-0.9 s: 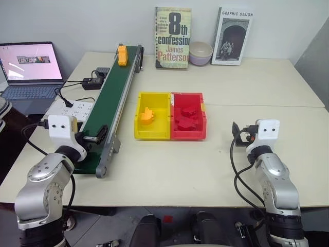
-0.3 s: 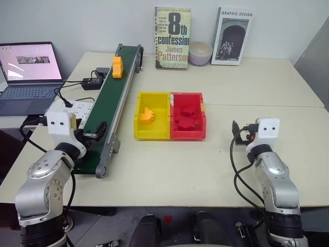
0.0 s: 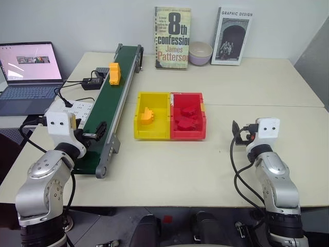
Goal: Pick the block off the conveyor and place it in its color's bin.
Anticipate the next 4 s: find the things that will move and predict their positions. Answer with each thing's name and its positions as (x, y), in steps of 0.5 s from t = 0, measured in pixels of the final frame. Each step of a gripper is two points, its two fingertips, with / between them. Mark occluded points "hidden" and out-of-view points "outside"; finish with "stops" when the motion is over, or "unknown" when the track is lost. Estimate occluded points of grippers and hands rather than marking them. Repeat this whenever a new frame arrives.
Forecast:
yellow-orange toy block: (115, 74) (109, 86) (103, 100) (98, 114) (93, 115) (88, 116) (117, 106) (148, 114) (160, 118)
left gripper: (105, 122)/(79, 119) (107, 122)/(81, 120) (111, 118)/(85, 116) (112, 117)/(87, 115) (105, 117)/(84, 116) (98, 117)/(82, 116) (124, 103)/(108, 99) (151, 103)/(136, 95) (162, 103)/(146, 92)
right gripper: (234, 120)/(259, 119) (221, 117)/(241, 109) (192, 143)/(196, 117) (188, 147)/(192, 120) (188, 145)/(193, 119) (189, 143)/(195, 118) (189, 135)/(199, 113) (187, 131)/(200, 111) (186, 130)/(200, 110)

